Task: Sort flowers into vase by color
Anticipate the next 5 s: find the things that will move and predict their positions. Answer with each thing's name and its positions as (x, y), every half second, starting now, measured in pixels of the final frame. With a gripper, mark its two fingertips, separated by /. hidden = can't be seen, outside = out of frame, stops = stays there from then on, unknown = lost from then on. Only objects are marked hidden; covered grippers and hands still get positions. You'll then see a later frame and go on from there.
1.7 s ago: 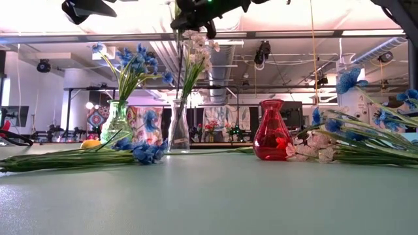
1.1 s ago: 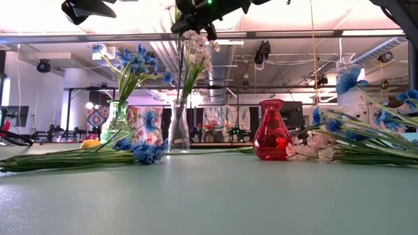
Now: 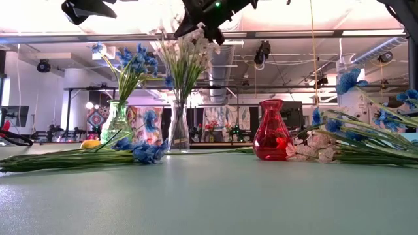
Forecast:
robot's left gripper: (117, 15)/(115, 3) (123, 22)/(122, 10) (143, 22)/(143, 9) (138, 21)/(135, 4) (87, 8)/outside (95, 13)/outside (112, 14)/outside (193, 23)/(192, 15) (198, 40)/(198, 36) (182, 34)/(180, 31) (178, 37)/(176, 34)
robot's right gripper: (178, 36)/(189, 43) (190, 12)/(201, 24) outside outside outside outside/(370, 6) (281, 36)/(294, 39) (269, 5)/(280, 16) (253, 42)/(260, 50) (262, 103)/(264, 108) (264, 133)/(263, 136)

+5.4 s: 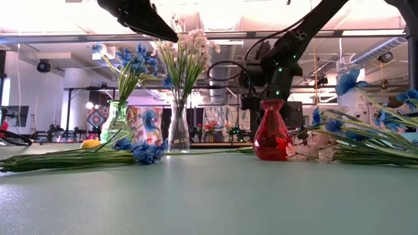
yellow tulip: (247, 151) (248, 148) (257, 120) (283, 62) (294, 40) (298, 35) (299, 32) (298, 31) (297, 30) (307, 29) (277, 14)
robot's left gripper: (177, 40)/(176, 38) (177, 40)/(176, 38) (178, 38)/(177, 35) (187, 23)/(187, 19) (224, 22)/(228, 19) (254, 44)/(258, 47) (258, 44)/(258, 44) (251, 46)/(255, 50) (250, 52)/(250, 53) (256, 53)/(256, 53) (250, 28)/(250, 28)
robot's right gripper: (264, 145)/(263, 147) (265, 146)/(265, 147) (279, 115)/(279, 115) (304, 57)/(304, 57) (327, 28)/(327, 28) (330, 24)/(330, 25) (330, 24)/(330, 25) (329, 24)/(329, 25) (327, 24)/(327, 24) outside/(308, 9) outside

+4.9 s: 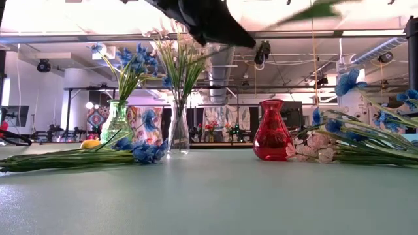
yellow tulip: (304, 15) (168, 8) (169, 7) (191, 7) (191, 6) hidden (263, 20) (267, 27) (268, 34) (268, 40) (269, 49)
robot's left gripper: (253, 44)/(253, 44) outside outside outside outside outside (197, 15)/outside (159, 22)/(156, 2) (145, 36)/(142, 17) (143, 39)/(140, 21) (143, 40)/(140, 22)
robot's right gripper: outside outside outside outside outside outside (249, 17)/(249, 17) (254, 22)/(254, 23) (258, 35)/(258, 35) (258, 38)/(258, 38) (259, 44)/(259, 45)

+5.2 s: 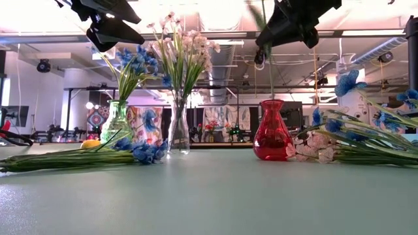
yellow tulip: (269, 54) (259, 65) (250, 76) stops
yellow tulip: (52, 155) (52, 155) (52, 155) (52, 155) (52, 155) (52, 155) (53, 156) (59, 143) (71, 104) (79, 58) (87, 12)
robot's left gripper: (143, 40)/(139, 22) (125, 63)/(124, 47) (43, 109)/(47, 102) (31, 137)/(34, 140) (29, 147)/(31, 153) (31, 161)/(33, 165) (30, 167)/(31, 169) (35, 155)/(35, 155) (60, 81)/(60, 81) outside outside
robot's right gripper: (259, 45)/(261, 47) (259, 41)/(267, 50) (262, 37)/(270, 48) (263, 36)/(271, 48) (279, 31)/(284, 50) (280, 28)/(285, 48) (280, 27)/(285, 48) (291, 16)/(293, 40) (302, 5)/(300, 29) outside/(301, 21) outside

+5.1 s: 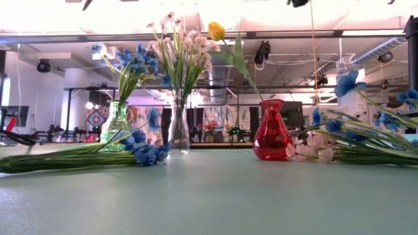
yellow tulip: (88, 3) (104, 6) (121, 8) (141, 10) (193, 10) (278, 14) (284, 17) (278, 26) (276, 42) (278, 46) (281, 47)
robot's left gripper: outside outside outside outside outside outside outside outside (152, 58)/(153, 47) (97, 104)/(94, 93) (72, 117)/(74, 100)
robot's right gripper: outside outside outside outside outside outside outside (274, 12)/(274, 13) (271, 16)/(274, 20) (272, 8)/(277, 19) (273, 3)/(278, 19)

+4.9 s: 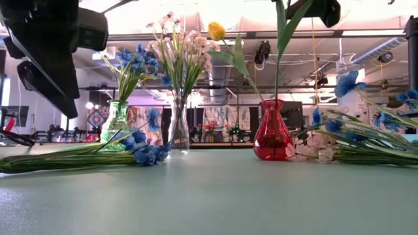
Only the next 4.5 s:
yellow tulip: (281, 47) (284, 47) (286, 47) (288, 47) stops
blue flower bunch: (91, 157) (91, 157) (91, 157) (92, 154) (105, 93) (114, 16) (116, 11) (122, 17) (122, 32) (121, 43)
robot's left gripper: (74, 116)/(75, 99) (67, 144)/(70, 134) (63, 169)/(64, 173) (63, 171)/(63, 172) (78, 120)/(78, 120) outside outside (125, 12)/(125, 12) (120, 29)/(120, 29) (125, 42)/(125, 42)
robot's right gripper: (272, 3)/(278, 18) (273, 3)/(279, 20) (274, 0)/(279, 20) outside/(281, 17) outside/(287, 13) stops

